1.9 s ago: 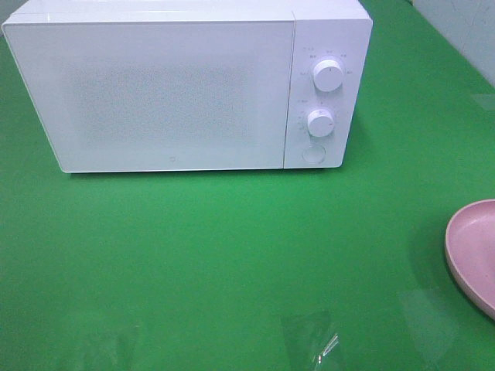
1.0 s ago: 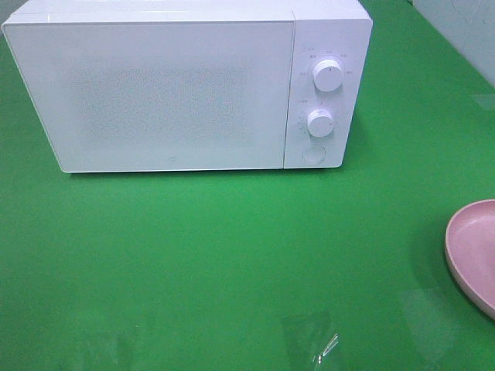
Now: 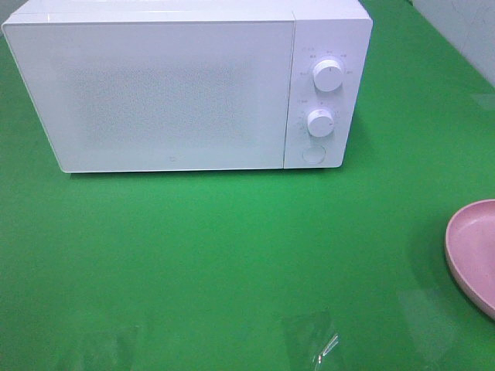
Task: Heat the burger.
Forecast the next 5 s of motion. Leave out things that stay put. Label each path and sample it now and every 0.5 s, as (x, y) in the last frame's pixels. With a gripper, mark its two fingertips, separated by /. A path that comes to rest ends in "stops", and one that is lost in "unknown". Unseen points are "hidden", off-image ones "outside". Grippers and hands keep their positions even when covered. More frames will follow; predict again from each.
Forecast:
black robot gripper: outside outside outside (421, 62)/(421, 68) (365, 81)/(365, 88) (312, 126)/(314, 130) (309, 151)/(312, 155) (319, 153)/(322, 156) (330, 155)/(332, 159) (331, 165)/(332, 169) (327, 160)/(329, 164)

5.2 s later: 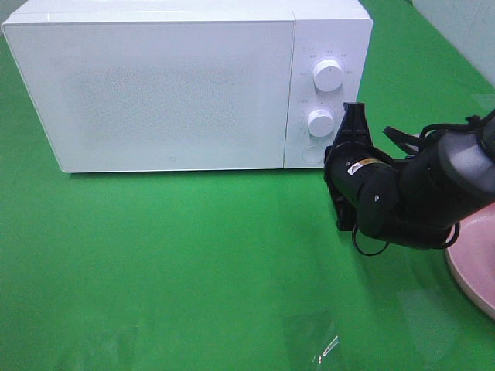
white microwave door: (161, 97) (161, 97) (161, 97) (161, 97) (145, 116) (120, 148) (105, 162) (92, 171) (85, 176) stops
black robot gripper: (326, 153)/(328, 157) (318, 153)/(319, 157) (315, 152)/(316, 156) (313, 152)/(314, 155) (311, 152)/(313, 156) (310, 152)/(311, 156) (319, 159)/(321, 163) (331, 168)/(333, 172) (348, 169)/(350, 174) (372, 176)/(375, 181) (401, 202)/(407, 205)

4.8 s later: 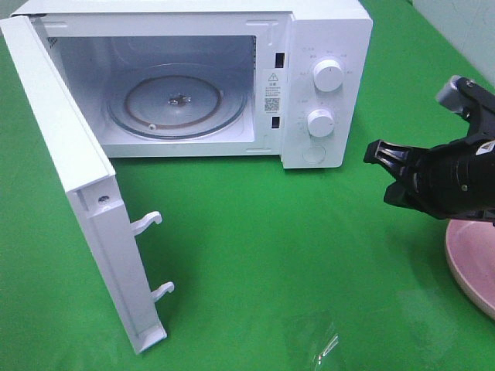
black robot gripper: (387, 193)/(391, 199) (422, 216)/(433, 212) (453, 237)/(469, 226) (434, 236)/(467, 223) (444, 246)/(479, 230) (446, 258)/(478, 242) (443, 268)/(472, 254) (440, 279)/(467, 266) (436, 284)/(460, 270) (446, 281)/(465, 271) (454, 280)/(469, 272)

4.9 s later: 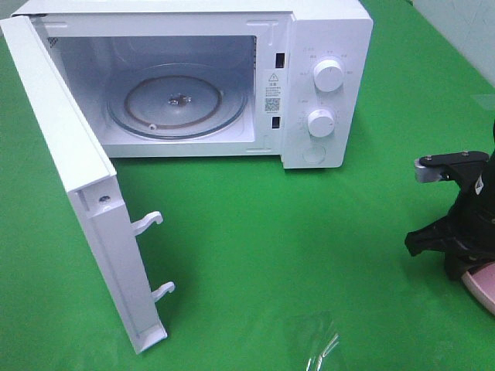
pink plate: (490, 260) (491, 260) (493, 260) hidden hidden hidden hidden (493, 232) (493, 230) (492, 228) (489, 226)
black robot gripper: (453, 279)/(469, 271) (457, 282)/(471, 273) (478, 284)/(488, 276) (488, 271)/(492, 265) (493, 264)/(493, 260) (490, 269)/(493, 264) (489, 272)/(492, 267) (493, 273)/(493, 268) (493, 277)/(493, 271) (491, 278)/(493, 271) (489, 275)/(492, 267)

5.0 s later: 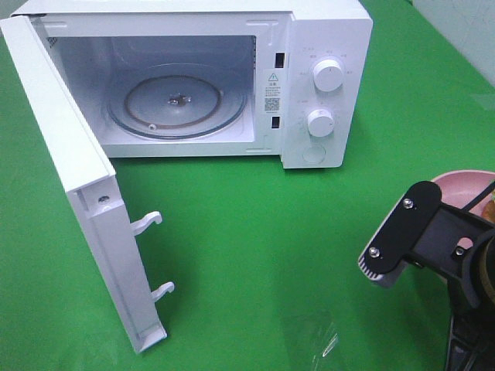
pink plate: (489, 226) (463, 221) (439, 187) (401, 193) (386, 188) (342, 196) (314, 201) (301, 205) (283, 212) (275, 217) (266, 205)
burger: (493, 209) (481, 197) (457, 162) (414, 159) (391, 150) (340, 153) (306, 157) (291, 162) (275, 168) (267, 171) (258, 158)
black robot gripper: (489, 275)/(492, 267) (476, 263)/(478, 254) (456, 235)/(458, 225) (427, 240)/(428, 230) (416, 234)/(418, 224) (380, 242)/(380, 231) (359, 245)/(357, 235) (354, 242)/(352, 231) (346, 242)/(345, 230) (342, 245)/(344, 232) (331, 242)/(330, 231)

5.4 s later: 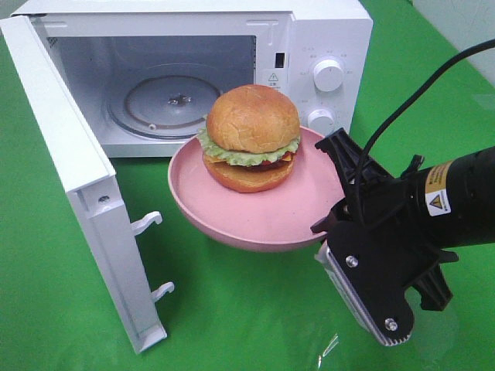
pink plate: (258, 185) (244, 179) (222, 169) (197, 161) (182, 145) (169, 134) (167, 119) (169, 107) (172, 97) (173, 100) (173, 104)
burger: (251, 138) (239, 134) (221, 126) (196, 118) (184, 104) (171, 96) (174, 83) (179, 73) (182, 67) (181, 69) (180, 73)
black robot gripper: (319, 237)/(312, 228) (301, 220)/(297, 211) (274, 196)/(274, 187) (245, 183)/(245, 173) (224, 164)/(224, 155) (207, 151)/(207, 143) (198, 136)/(198, 128) (192, 122)/(192, 115) (186, 113)/(186, 106) (184, 120)/(184, 109) (184, 126)/(184, 112)

